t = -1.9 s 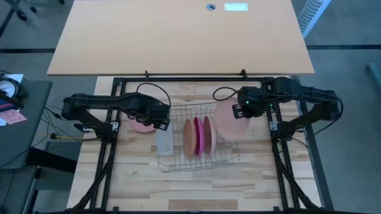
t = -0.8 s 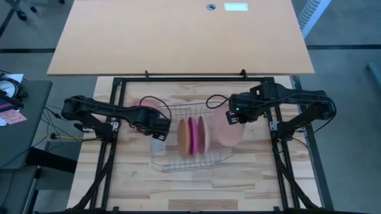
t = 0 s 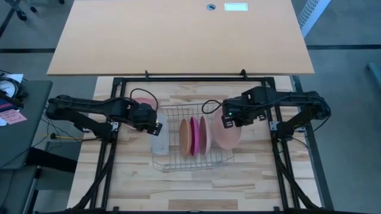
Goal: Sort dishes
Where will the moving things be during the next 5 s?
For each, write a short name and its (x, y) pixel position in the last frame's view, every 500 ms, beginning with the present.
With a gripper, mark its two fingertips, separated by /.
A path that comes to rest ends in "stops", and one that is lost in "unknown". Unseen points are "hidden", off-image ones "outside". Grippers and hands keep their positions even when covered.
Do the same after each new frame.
pale pink plate: (227, 127) (226, 124) (225, 125) (225, 126) (224, 127) (226, 127) (230, 123) (233, 120) (229, 117) (224, 114) (224, 112)
robot's left gripper: (149, 127)/(156, 130) (150, 128)/(156, 131) (150, 122)/(156, 125) (150, 118)/(156, 121) (161, 114)/(165, 118) (181, 96)/(183, 100) (193, 100)/(197, 102) (206, 100)/(211, 103) (215, 96)/(217, 104) (214, 94)/(215, 97) (216, 95)/(216, 95)
robot's right gripper: (237, 125)/(239, 125) (237, 122)/(239, 122) (235, 128)/(237, 128) (235, 126)/(237, 126) (235, 126)/(237, 126) (235, 125)/(237, 125) (241, 120)/(243, 119) (246, 116)/(247, 115) (241, 113)/(242, 112) (237, 111)/(239, 110) (236, 111)/(238, 110)

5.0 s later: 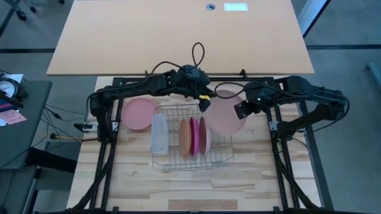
pale pink plate: (224, 112) (228, 103) (231, 94) (233, 89) (234, 87) (233, 87) (232, 85) (232, 83) (225, 67) (220, 58) (226, 94)
robot's left gripper: (216, 95)/(216, 95) (219, 89)/(219, 89) (220, 81)/(220, 81) (219, 77)/(219, 77) (217, 80)/(219, 80) (218, 81)/(219, 81) (219, 80)/(220, 80) (216, 77)/(217, 77) (211, 57)/(211, 57) (204, 31)/(204, 31) (218, 67)/(218, 67)
robot's right gripper: (236, 111)/(238, 110) (234, 107)/(239, 105) (241, 102)/(244, 101) (244, 89)/(247, 88) (244, 87)/(247, 87) (245, 87)/(247, 87) (246, 88)/(248, 88) (247, 87)/(249, 86) (253, 83)/(256, 83) (265, 80)/(267, 80) (267, 79)/(269, 78)

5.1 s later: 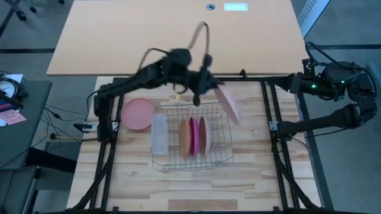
pale pink plate: (228, 103) (223, 122) (222, 130) (221, 132) (220, 133) (219, 134) stops
robot's left gripper: (222, 76)/(222, 76) (226, 109)/(226, 109) (228, 119)/(228, 119) (229, 122)/(229, 122) (227, 123)/(227, 123) (227, 126)/(227, 126) (224, 128)/(223, 128) (226, 128)/(224, 129) (230, 115)/(222, 121) (206, 83)/(204, 96) (159, 85)/(166, 92)

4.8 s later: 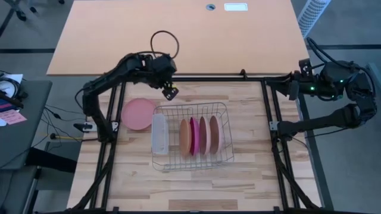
rose pink plate: (139, 114) (139, 114) (139, 114) (139, 114) (139, 114) (139, 114) (141, 113) (149, 100) (156, 88) (165, 69) (177, 54)
robot's left gripper: (163, 78)/(170, 87) (148, 88)/(155, 93) (139, 90)/(141, 98) (140, 94)/(141, 100) (140, 96)/(140, 103) (139, 99)/(139, 103) (139, 101)/(139, 102) (142, 87)/(143, 87) (146, 73)/(146, 73) (150, 62)/(150, 62) (157, 40)/(157, 40)
robot's right gripper: (265, 82)/(267, 79) (264, 88)/(267, 84) (256, 92)/(260, 89) (241, 103)/(246, 99) (233, 103)/(237, 99) (233, 103)/(237, 99) (233, 104)/(238, 100) (233, 104)/(238, 100) (233, 100)/(238, 96) (232, 88)/(238, 87) (232, 73)/(238, 71)

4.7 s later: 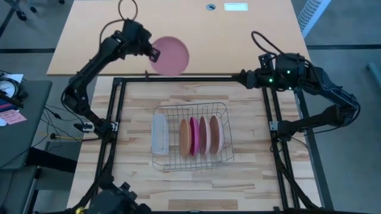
rose pink plate: (169, 56) (183, 53) (196, 49) (210, 45) (221, 49) (225, 56) (224, 60) (224, 65) (226, 72) (229, 79) (244, 66)
robot's left gripper: (152, 50)/(152, 50) (163, 39)/(163, 39) (181, 46)/(181, 46) (190, 48)/(190, 48) (202, 54)/(202, 54) (204, 63)/(204, 63) (203, 68)/(203, 68) (204, 69)/(204, 69) (198, 68)/(202, 67) (176, 56)/(180, 55) (164, 51)/(169, 50)
robot's right gripper: (231, 77)/(236, 76) (232, 69)/(237, 65) (232, 58)/(238, 54) (243, 54)/(247, 51) (241, 64)/(243, 58) (241, 61)/(243, 57) (239, 63)/(241, 62) (240, 64)/(241, 63) (240, 62)/(242, 61) (242, 65)/(242, 65) (249, 59)/(249, 59)

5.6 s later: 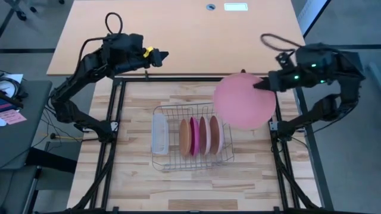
rose pink plate: (244, 101) (235, 101) (233, 99) (235, 95) (238, 91) (236, 91) (232, 93) (228, 95) (226, 96) (218, 89) (203, 73)
robot's left gripper: (164, 52)/(168, 52) (170, 59)/(173, 60) (193, 72)/(196, 72) (203, 62)/(205, 62) (211, 66)/(214, 72) (218, 67)/(218, 76) (217, 71)/(218, 78) (216, 77)/(216, 78) (216, 77)/(217, 77) (210, 74)/(210, 74) (194, 56)/(194, 56)
robot's right gripper: (254, 83)/(254, 83) (241, 87)/(241, 87) (241, 77)/(241, 76) (247, 64)/(247, 64) (245, 69)/(245, 68) (242, 74)/(243, 73) (237, 77)/(238, 77) (232, 79)/(233, 78) (230, 86)/(236, 80) (254, 77)/(262, 72) (249, 104)/(259, 102)

